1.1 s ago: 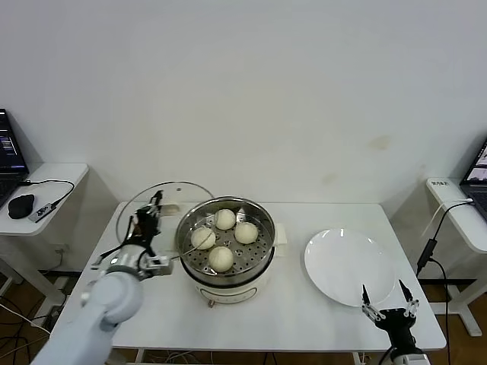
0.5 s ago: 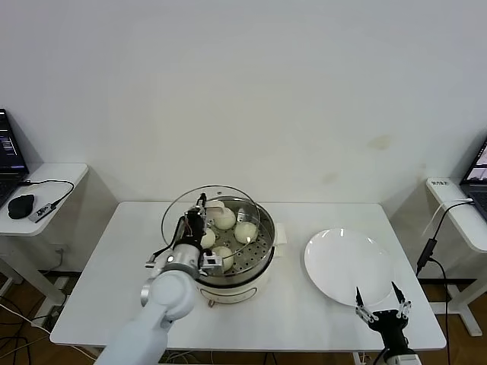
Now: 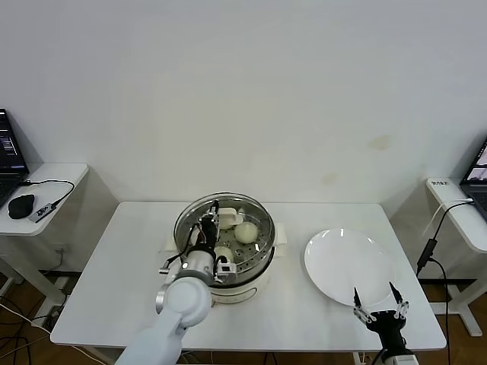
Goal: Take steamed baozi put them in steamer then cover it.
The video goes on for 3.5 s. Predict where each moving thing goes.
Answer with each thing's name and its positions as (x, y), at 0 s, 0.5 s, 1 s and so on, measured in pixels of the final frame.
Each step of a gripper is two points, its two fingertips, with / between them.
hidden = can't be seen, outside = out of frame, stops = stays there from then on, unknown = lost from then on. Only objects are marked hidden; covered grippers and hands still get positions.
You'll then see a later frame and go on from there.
robot's left gripper: (218, 200)/(218, 202) (222, 204)/(222, 207) (222, 205)/(222, 207) (220, 201)/(222, 209) (214, 199)/(220, 220) (198, 213)/(216, 235) (152, 261)/(189, 269) (112, 293)/(148, 290)
robot's right gripper: (389, 282)/(356, 286) (388, 282)/(354, 287) (386, 282)/(353, 287) (384, 282)/(351, 287) (383, 282)/(350, 287) (382, 282)/(349, 287) (373, 285)/(342, 291) (367, 286)/(335, 294)

